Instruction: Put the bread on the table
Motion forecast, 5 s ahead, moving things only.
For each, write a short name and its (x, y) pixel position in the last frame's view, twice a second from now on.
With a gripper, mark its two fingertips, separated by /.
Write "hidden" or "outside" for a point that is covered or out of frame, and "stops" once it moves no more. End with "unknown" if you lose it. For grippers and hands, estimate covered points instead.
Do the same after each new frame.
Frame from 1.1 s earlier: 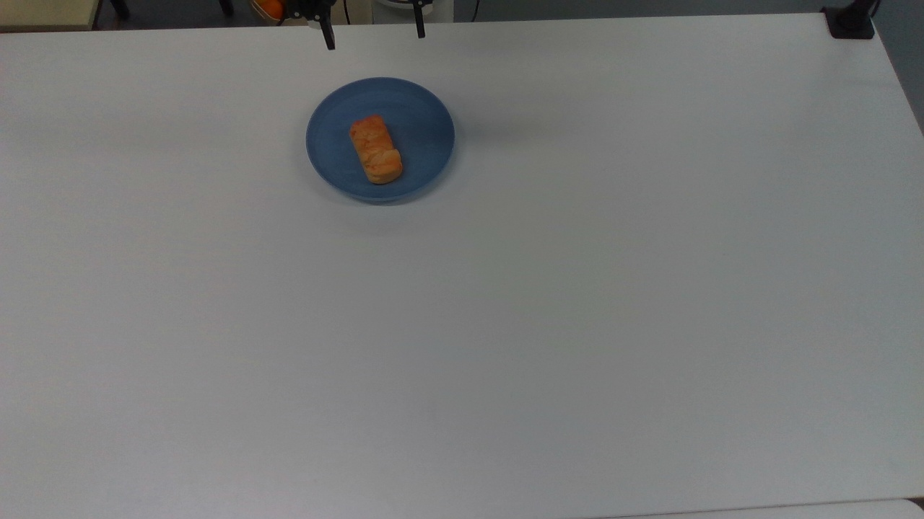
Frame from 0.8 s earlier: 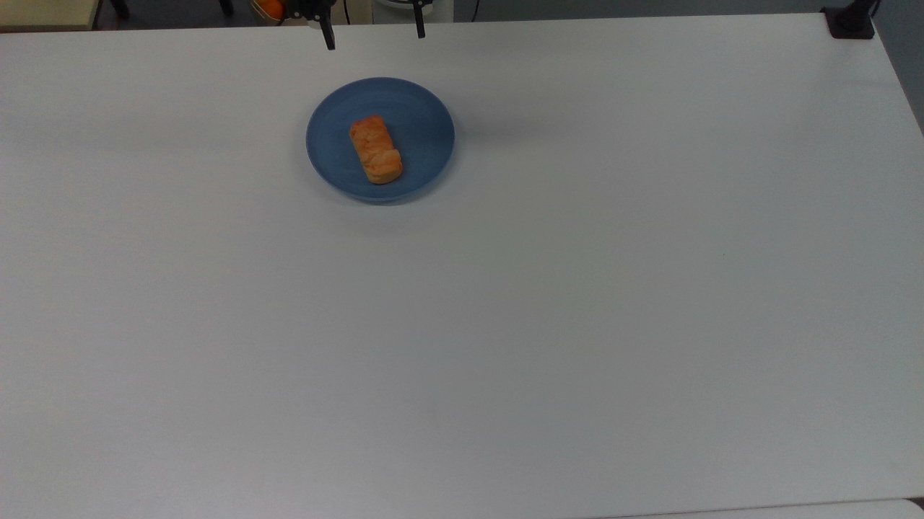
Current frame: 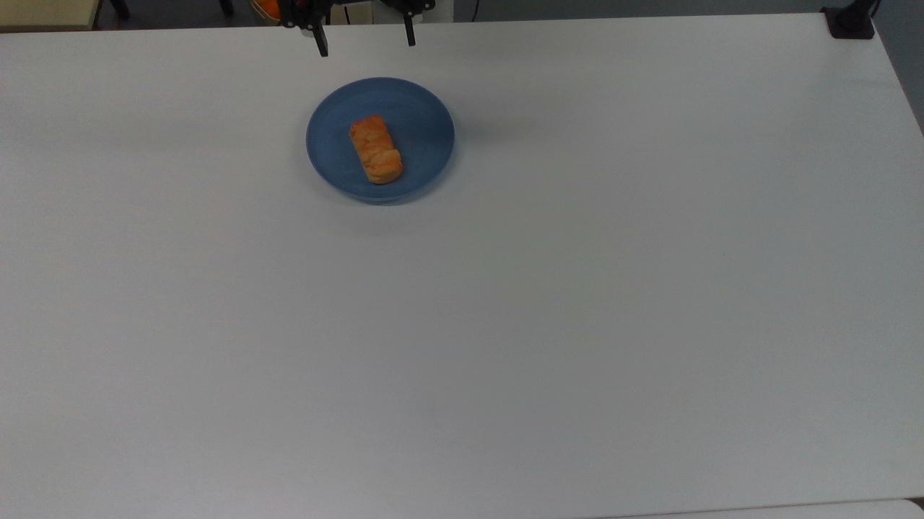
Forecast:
orange-brown bread: (375, 148) (375, 148) (375, 148) (375, 148) (375, 148) (377, 148) (373, 129) (366, 128) (364, 179) (377, 267) (392, 323)
gripper: (328, 50)/(407, 41) (343, 72)/(413, 62) (347, 93)/(409, 78) (347, 125)/(404, 109) (344, 146)/(397, 131) (358, 146)/(383, 139) (358, 124)/(378, 118) (348, 117)/(371, 111) (342, 161)/(368, 156) (365, 262)/(392, 260) (380, 315)/(406, 314)

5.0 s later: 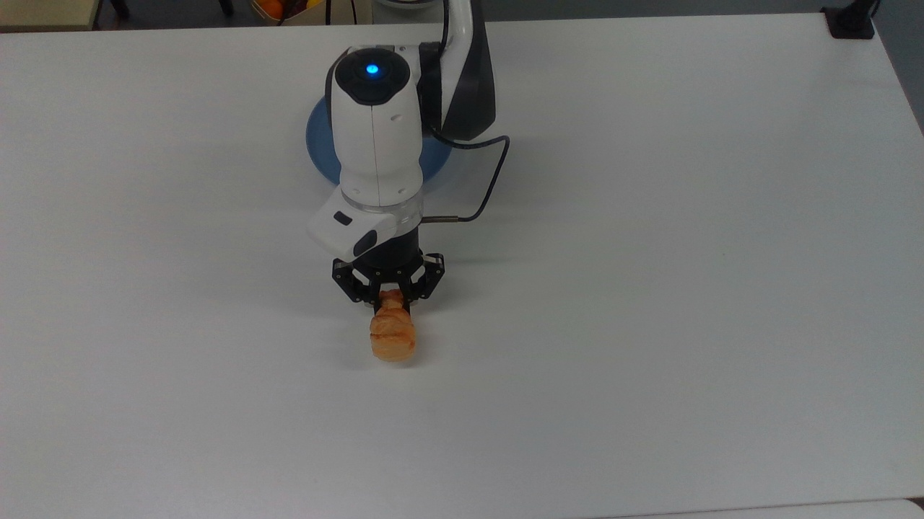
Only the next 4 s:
gripper: (380, 316)/(406, 315) (372, 325)/(416, 323) (352, 320)/(420, 318) (321, 174)/(397, 180) (337, 10)/(413, 28) outside (364, 22)/(444, 19) (351, 50)/(431, 44) (352, 49)/(432, 43)

